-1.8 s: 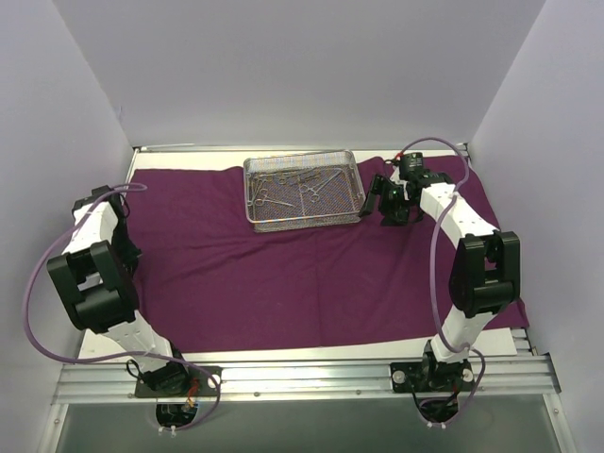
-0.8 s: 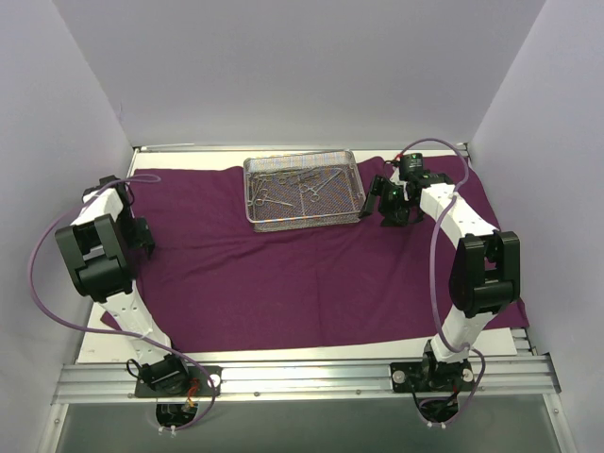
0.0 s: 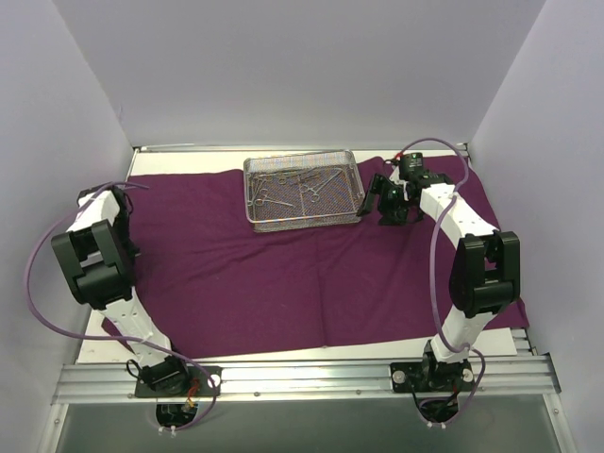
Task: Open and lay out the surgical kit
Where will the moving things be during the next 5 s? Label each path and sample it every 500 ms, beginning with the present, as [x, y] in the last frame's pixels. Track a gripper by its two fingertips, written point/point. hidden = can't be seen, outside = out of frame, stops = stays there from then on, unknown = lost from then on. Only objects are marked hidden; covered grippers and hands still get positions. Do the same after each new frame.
purple cloth wrap: [309, 259] [307, 260] [305, 261] [305, 261] [305, 261] [302, 255] [298, 247] [300, 248] [301, 248] [302, 252] [303, 257]
left gripper: [130, 269]/[134, 267] [132, 251]/[137, 251] [133, 232]/[141, 235] [174, 226]/[179, 226] [206, 222]/[210, 220] [204, 210]/[207, 208] [198, 197]/[201, 194] [199, 194]/[202, 191] [205, 196]/[207, 193] [201, 195]/[204, 193] [198, 196]/[201, 193]
right gripper: [357, 215]/[379, 224] [357, 213]/[379, 222] [357, 210]/[378, 221] [374, 203]/[385, 209] [384, 204]/[388, 207] [374, 203]/[378, 206] [362, 199]/[366, 202] [394, 209]/[398, 212] [410, 241]/[414, 245] [414, 252]/[418, 256] [421, 240]/[425, 244]

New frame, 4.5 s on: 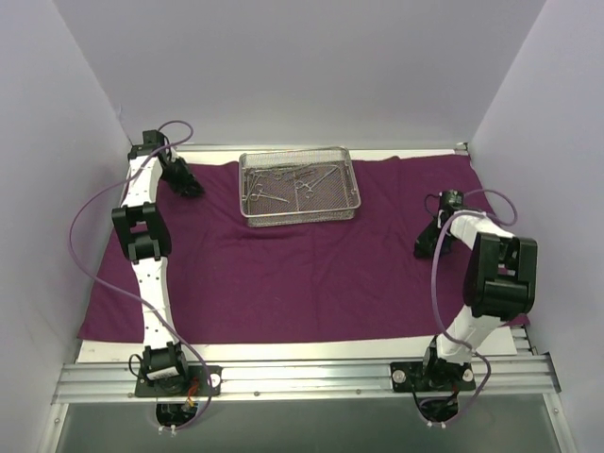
left gripper: [201, 195]/[204, 193] [198, 196]/[201, 193] [201, 199]/[204, 196] [201, 198]/[204, 195] [196, 194]/[200, 190] [181, 177]/[190, 167] [207, 182]/[225, 166] [226, 184]/[251, 170] [230, 193]/[256, 183] [241, 194]/[254, 189] [247, 191]/[252, 189]
right gripper: [414, 253]/[418, 257] [422, 240]/[426, 244] [421, 186]/[425, 191] [410, 187]/[414, 191] [417, 182]/[421, 186] [413, 168]/[429, 178] [366, 155]/[387, 166] [344, 168]/[365, 176] [348, 176]/[366, 181] [351, 177]/[361, 180] [351, 173]/[357, 176]

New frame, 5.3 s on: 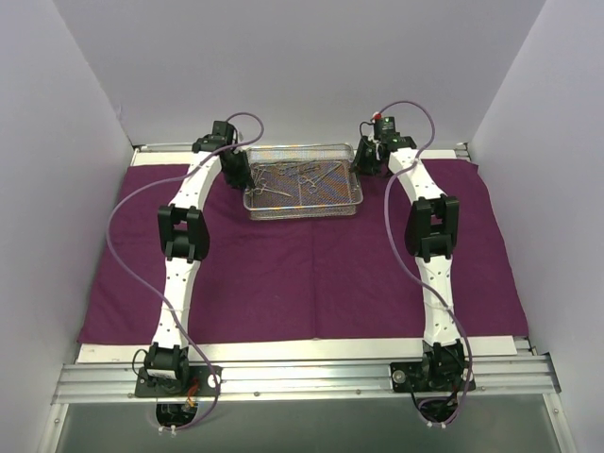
wire mesh instrument tray: [303, 181] [296, 176] [280, 173] [251, 187] [222, 202] [216, 207] stops
long steel ring-handled forceps: [319, 178] [314, 174] [302, 171] [274, 186] [245, 201] [238, 205] stops
left gripper: [248, 189]/[253, 187] [241, 184]/[246, 182] [227, 181]/[232, 179] [198, 195]/[203, 193] [169, 208]/[174, 206] [156, 217]/[174, 207] [141, 201]/[165, 181] [185, 180]/[203, 169] [236, 179]/[247, 179] [252, 188]/[259, 190] [254, 193]/[259, 194]
right gripper: [351, 170]/[357, 173] [347, 165]/[352, 169] [334, 163]/[340, 167] [305, 177]/[311, 180] [276, 191]/[282, 194] [268, 198]/[278, 200] [270, 194]/[292, 199] [295, 193]/[322, 201] [320, 199]/[347, 207] [332, 204]/[359, 212] [331, 206]/[359, 214]

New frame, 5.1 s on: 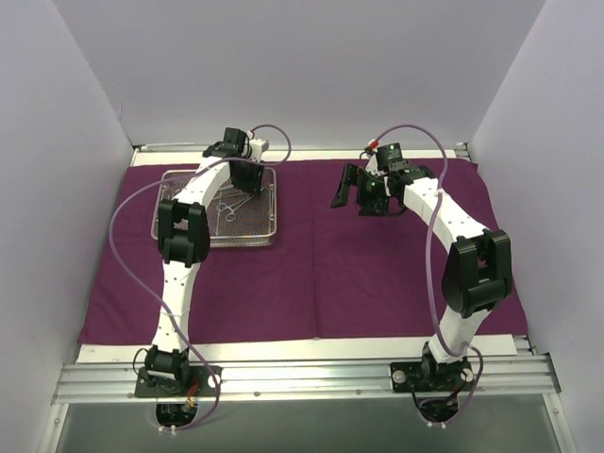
long steel ring-handled forceps: [238, 206] [235, 203] [231, 201] [242, 202] [265, 205] [284, 225] [299, 261] [299, 294] stops
left gripper: [254, 194]/[259, 194] [246, 188]/[250, 187] [238, 181]/[242, 180] [246, 179]/[250, 177] [265, 180]/[268, 177] [271, 177]/[273, 174] [272, 174]/[274, 171] [261, 206]/[271, 203] [266, 259]/[280, 257] [282, 287]/[295, 289] [286, 301]/[298, 303]
right gripper: [331, 207]/[359, 214] [325, 205]/[352, 212] [319, 204]/[345, 211] [294, 202]/[313, 204] [285, 195]/[294, 197] [277, 194]/[282, 197] [270, 197]/[274, 200] [289, 226]/[300, 228] [338, 251]/[350, 253] [367, 273]/[374, 276] [379, 291]/[384, 293]

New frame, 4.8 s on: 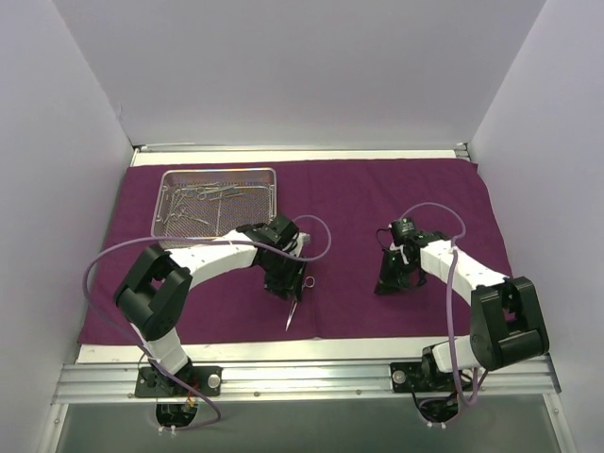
left gripper: [285, 298]/[299, 301] [288, 304]/[297, 304] [288, 305]/[297, 305] [288, 304]/[296, 305] [287, 309]/[295, 310] [288, 311]/[294, 313] [288, 303]/[294, 305] [289, 290]/[294, 292] [270, 283]/[278, 283] [234, 254]/[246, 247] [224, 248]/[236, 241]
right gripper: [375, 292]/[380, 294] [381, 283]/[387, 285] [380, 267]/[385, 270] [380, 270]/[386, 273] [381, 273]/[387, 275] [380, 274]/[386, 277] [365, 262]/[374, 267] [339, 248]/[353, 253] [318, 263]/[335, 261] [293, 274]/[314, 280] [280, 278]/[303, 295]

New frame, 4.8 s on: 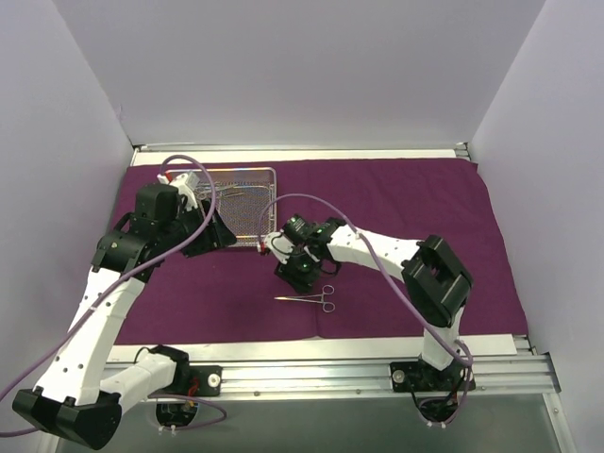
long steel ring-handled forceps: [309, 299] [309, 299] [309, 299] [308, 301] [308, 293] [375, 256] [433, 252] [445, 260] stops
left gripper: [224, 247]/[236, 240] [226, 249]/[237, 242] [226, 250]/[238, 243] [228, 250]/[240, 243] [228, 249]/[239, 243] [226, 243]/[237, 236] [227, 246]/[236, 238] [231, 245]/[238, 239] [212, 214]/[224, 214] [189, 197]/[208, 189] [187, 210]/[203, 200]
right gripper: [277, 274]/[302, 292] [287, 287]/[306, 301] [295, 296]/[308, 306] [299, 298]/[306, 303] [301, 290]/[308, 296] [369, 254]/[375, 255] [428, 250]/[434, 250] [437, 259]/[447, 258] [407, 214]/[429, 218] [334, 225]/[357, 222] [353, 220]/[376, 219]

